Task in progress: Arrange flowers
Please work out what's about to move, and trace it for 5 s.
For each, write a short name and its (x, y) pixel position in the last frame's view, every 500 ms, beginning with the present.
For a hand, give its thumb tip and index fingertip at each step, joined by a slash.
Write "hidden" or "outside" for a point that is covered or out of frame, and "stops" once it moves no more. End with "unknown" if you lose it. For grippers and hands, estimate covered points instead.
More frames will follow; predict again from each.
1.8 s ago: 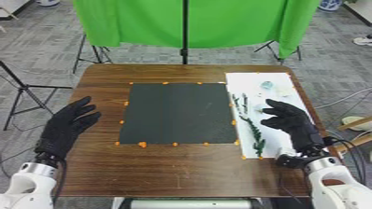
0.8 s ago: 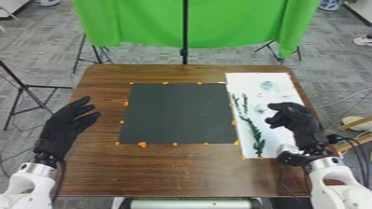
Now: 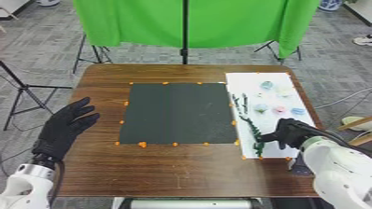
green leafy sprig: (256, 137) (256, 137) (256, 137) (259, 137) (261, 136) (253, 123) (224, 102) (184, 92) (164, 102) (144, 112) (140, 120)
left hand: (99, 116)/(94, 107) (99, 114)/(94, 107) (99, 115)/(94, 107) (99, 115)/(94, 107) (97, 115)/(92, 107) (85, 120)/(80, 113) (73, 129)/(69, 121) (79, 128)/(74, 121) (83, 125)/(78, 117) (86, 122)/(83, 114) (89, 121)/(85, 113)
right hand: (280, 146)/(259, 139) (270, 149)/(249, 144) (263, 147)/(253, 146) (262, 147)/(256, 146) (261, 145)/(257, 143) (251, 125)/(246, 120) (225, 99)/(219, 94) (184, 87)/(178, 84) (163, 97)/(157, 94) (141, 107)/(135, 105) (138, 119)/(131, 114)

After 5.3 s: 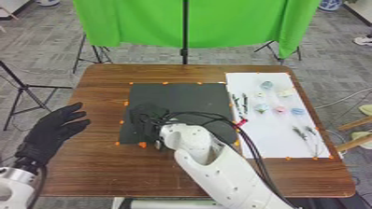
left hand: (90, 121)/(85, 113) (91, 121)/(87, 114) (91, 123)/(87, 115) (88, 124)/(84, 116) (87, 127)/(83, 119) (89, 127)/(85, 119) (91, 127)/(87, 118) (91, 126)/(87, 118) (89, 127)/(84, 119) (85, 129)/(81, 122) (84, 131)/(79, 123)
right hand: (139, 126)/(131, 120) (140, 128)/(133, 122) (141, 131)/(128, 122) (145, 112)/(134, 108) (162, 105)/(144, 93) (134, 121)/(121, 103) (128, 127)/(117, 107) (121, 121)/(114, 100) (171, 107)/(163, 91) (263, 90)/(249, 82) (323, 102)/(305, 95)

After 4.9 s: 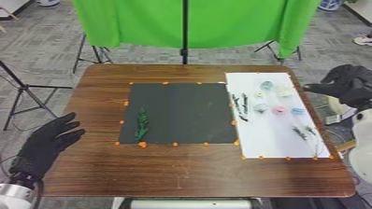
branching sprig with olive buds: (307, 138) (307, 138) (307, 138) (309, 139) (308, 137) (264, 122) (201, 116) (182, 118) (179, 120) (176, 122) (174, 124)
left hand: (84, 131)/(79, 123) (84, 131)/(79, 123) (85, 132)/(79, 124) (85, 132)/(80, 124) (86, 133)/(81, 125) (86, 134)/(81, 125) (88, 134)/(84, 126) (91, 133)/(86, 126) (93, 133)/(88, 125) stops
right hand: (322, 95)/(304, 88) (328, 132)/(311, 123) (327, 149)/(312, 140) (323, 149)/(313, 142) (317, 143)/(311, 137) (272, 122)/(267, 117) (210, 115)/(204, 111) (189, 118)/(183, 113) (184, 118)/(175, 112) (179, 118)/(168, 111) (184, 112)/(171, 104)

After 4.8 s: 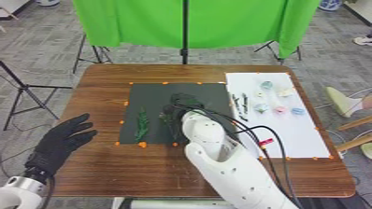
right hand: (176, 118)/(164, 110) (196, 103)/(181, 96) (223, 99)/(208, 93) (244, 107)/(231, 102) (241, 109)/(230, 105) (240, 109)/(233, 105) (243, 108)/(239, 105) (243, 110)/(238, 107) (239, 106)/(233, 103) (239, 104)/(227, 100) (243, 113)/(227, 110)

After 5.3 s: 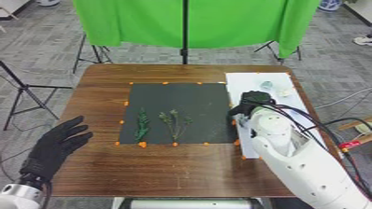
dark forked sprig: (244, 107) (245, 110) (241, 111) (236, 111) (236, 111) (235, 110) (234, 110) (234, 108) (228, 110) (219, 117) (209, 123)
right hand: (242, 116)/(229, 114) (244, 117)/(237, 114) (239, 115)/(235, 111) (238, 113)/(229, 109) (242, 113)/(230, 111) (240, 114)/(232, 113) (237, 114)/(231, 112) (233, 111)/(227, 108) (227, 113)/(221, 108) (220, 121)/(214, 114) (212, 128)/(208, 120)

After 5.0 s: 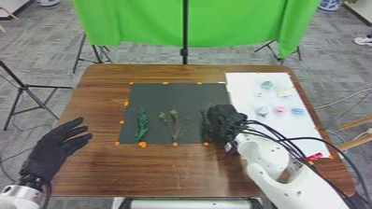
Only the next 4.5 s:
left hand: (91, 135)/(87, 128) (91, 135)/(86, 128) (90, 135)/(86, 127) (90, 135)/(85, 127) (86, 133)/(82, 125) (83, 130)/(79, 122) (79, 126)/(75, 118) (75, 121)/(71, 113) (80, 120)/(76, 112) (86, 117)/(82, 109)
right hand: (212, 128)/(208, 120) (219, 119)/(217, 110) (225, 110)/(226, 101) (231, 100)/(235, 91) (245, 109)/(246, 99) (259, 117)/(258, 106) (227, 109)/(223, 99) (182, 98)/(177, 89) (138, 105)/(132, 97) (123, 118)/(116, 111)

